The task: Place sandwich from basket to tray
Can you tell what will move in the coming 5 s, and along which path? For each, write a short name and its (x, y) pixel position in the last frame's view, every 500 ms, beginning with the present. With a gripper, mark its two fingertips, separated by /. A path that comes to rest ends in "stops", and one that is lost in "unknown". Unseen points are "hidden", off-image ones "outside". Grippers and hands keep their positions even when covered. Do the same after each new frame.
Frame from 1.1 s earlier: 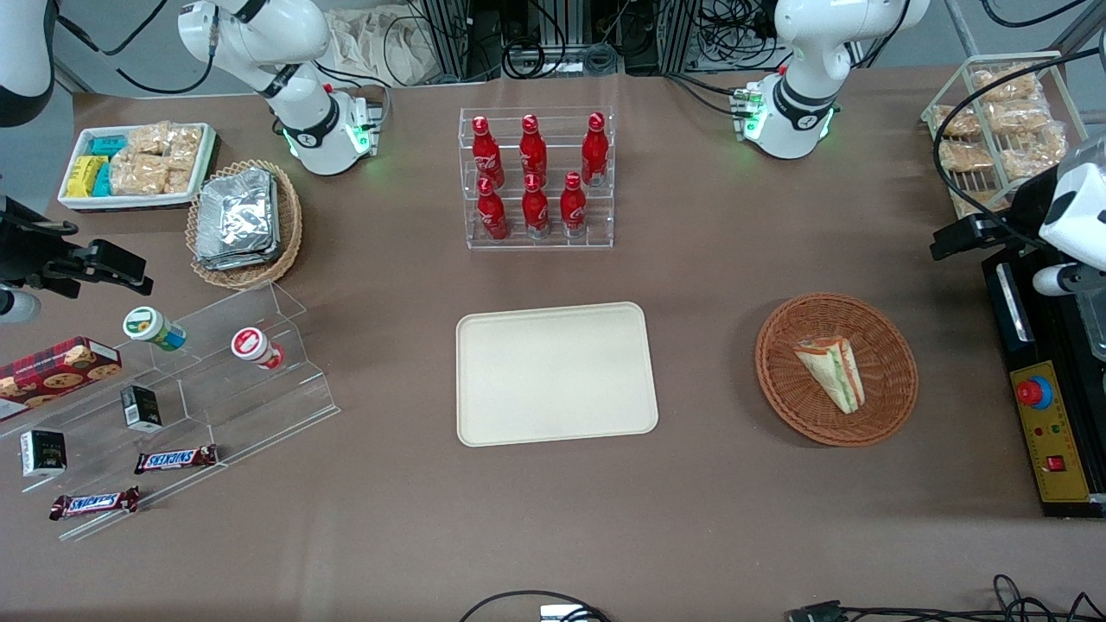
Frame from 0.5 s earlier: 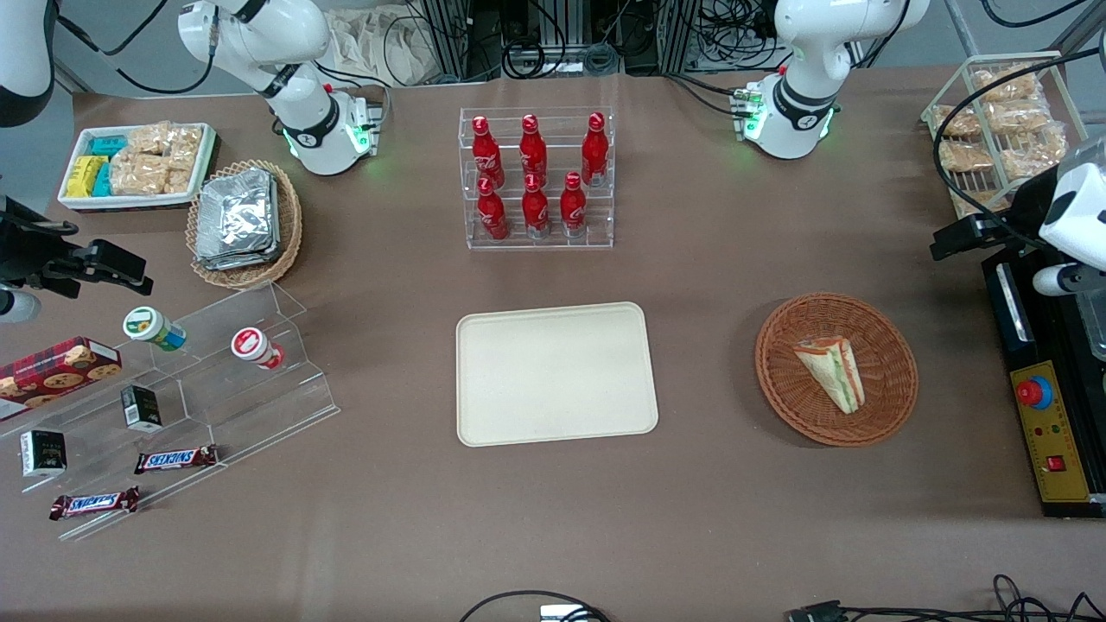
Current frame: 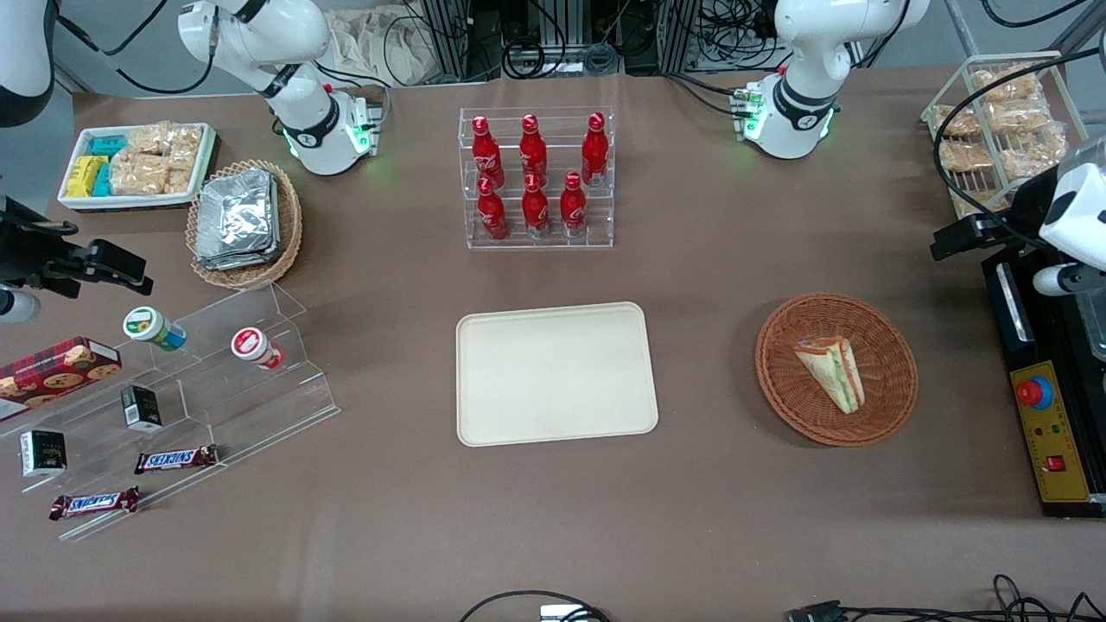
wrapped triangular sandwich: (833, 371) (833, 371) (833, 371) (833, 371) (836, 371) (839, 370) (824, 370) (756, 371) (695, 371) hidden hidden
gripper: (936, 253)/(1002, 240) (917, 282)/(978, 264) (862, 349)/(907, 322) (831, 361)/(870, 333) (822, 368)/(858, 340) (817, 366)/(844, 345) (843, 354)/(853, 347) (800, 340)/(811, 336) (682, 342)/(693, 341) (626, 356)/(635, 355) (611, 367)/(635, 365)

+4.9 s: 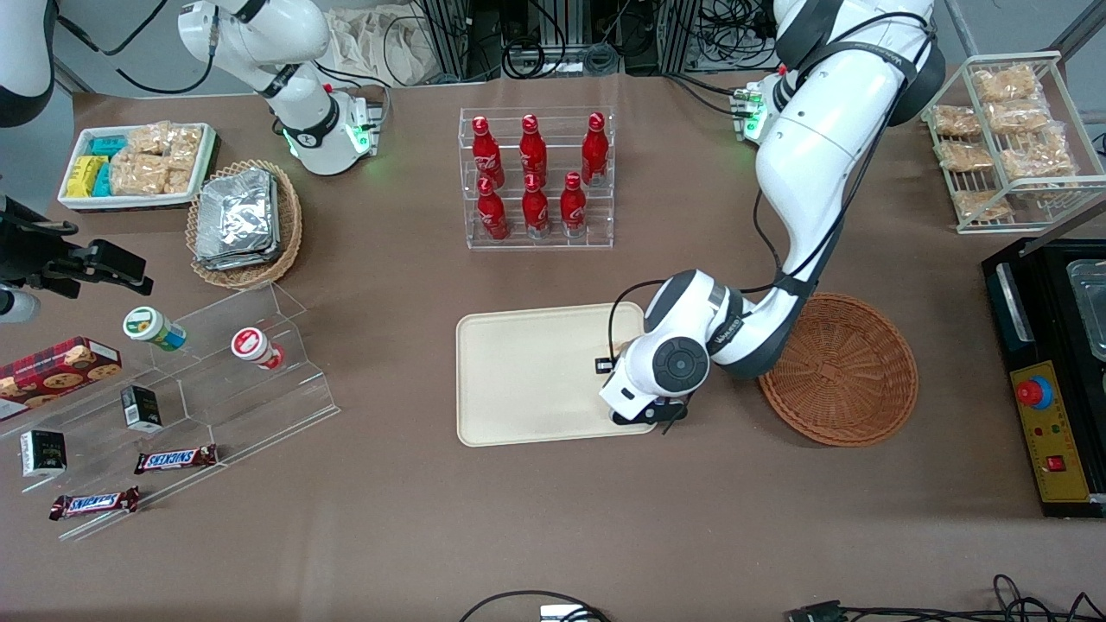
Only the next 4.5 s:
gripper: (615, 364)/(632, 363) (612, 389)/(660, 382) (781, 367)/(839, 355) (954, 285)/(1019, 270) (955, 253)/(1023, 237) (948, 245)/(1016, 228) (945, 235)/(1013, 217) (945, 245)/(1011, 228) (950, 246)/(1017, 231) (952, 249)/(1019, 235)

